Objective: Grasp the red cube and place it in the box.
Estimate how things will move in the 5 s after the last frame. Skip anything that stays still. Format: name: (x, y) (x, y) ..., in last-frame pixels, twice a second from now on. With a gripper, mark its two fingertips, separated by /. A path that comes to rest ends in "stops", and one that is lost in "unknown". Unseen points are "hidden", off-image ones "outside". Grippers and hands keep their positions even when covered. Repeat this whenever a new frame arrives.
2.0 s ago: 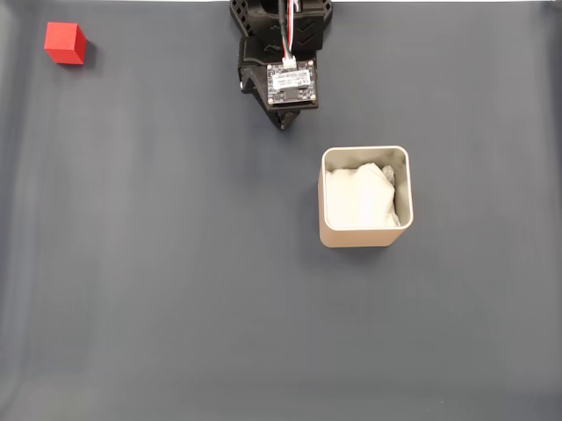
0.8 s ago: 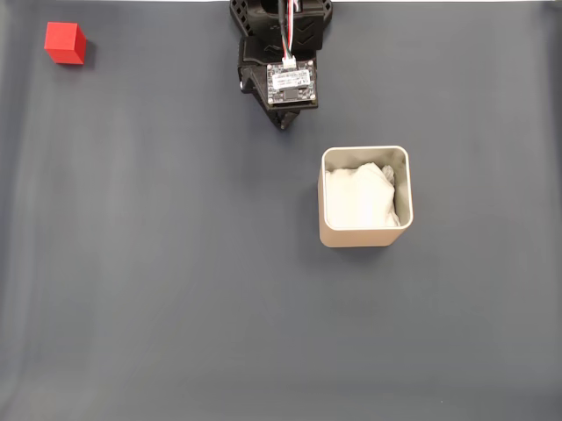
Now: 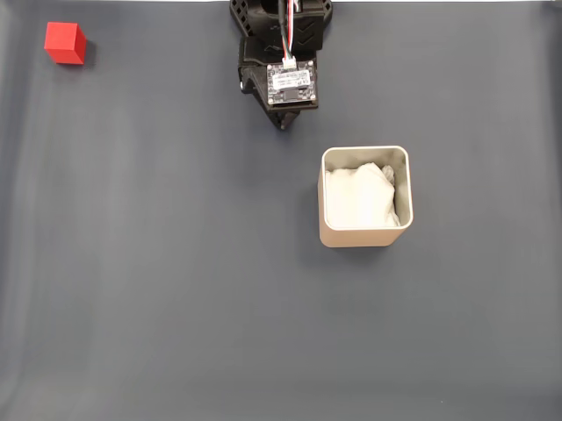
black robot gripper: (280, 128)/(284, 129) (280, 152)/(286, 153) (209, 166)/(216, 169) (111, 145)/(116, 149) (36, 99)/(38, 103) (36, 49)/(37, 54) (46, 22)/(47, 34) (66, 14)/(67, 59) (65, 13)/(64, 71) (62, 23)/(57, 83) (65, 37)/(56, 103)

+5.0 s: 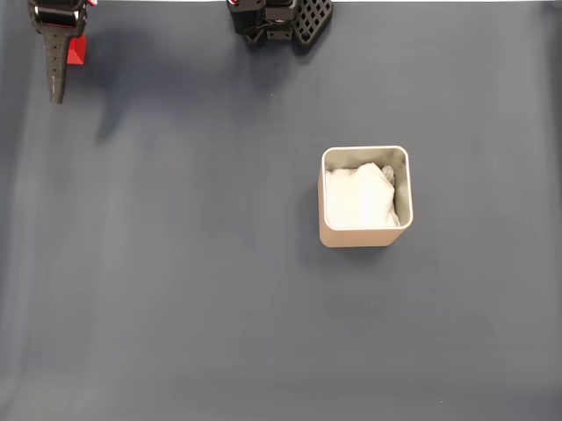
red cube: (66, 43) (65, 45) (64, 47) (61, 51) (70, 76) (125, 124) (208, 152) (272, 164) (318, 162) (337, 189) (348, 194)
black robot gripper: (65, 37)/(56, 103) (64, 38)/(60, 88) (64, 40)/(63, 74) (61, 43)/(65, 72) (66, 69)/(83, 97) (116, 121)/(147, 143) (194, 153)/(233, 165) (252, 168)/(297, 169) (299, 168)/(342, 164) (316, 197)/(361, 190) (326, 203)/(370, 194)

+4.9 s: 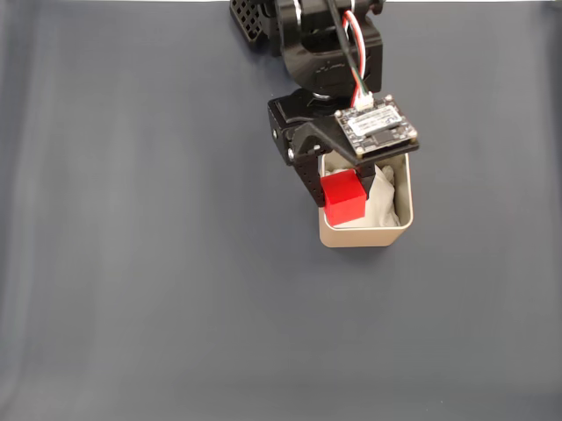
red cube: (343, 196) (365, 182) (360, 193) (355, 204) (353, 209) stops
black robot gripper: (321, 205)/(366, 197) (345, 192)/(387, 180) (341, 194)/(415, 162) (338, 195)/(442, 143) (334, 197)/(436, 151) (299, 196)/(340, 182) (269, 175)/(276, 177) (261, 146)/(266, 149) (267, 140)/(272, 142) (273, 133)/(278, 135) (278, 128)/(283, 129)

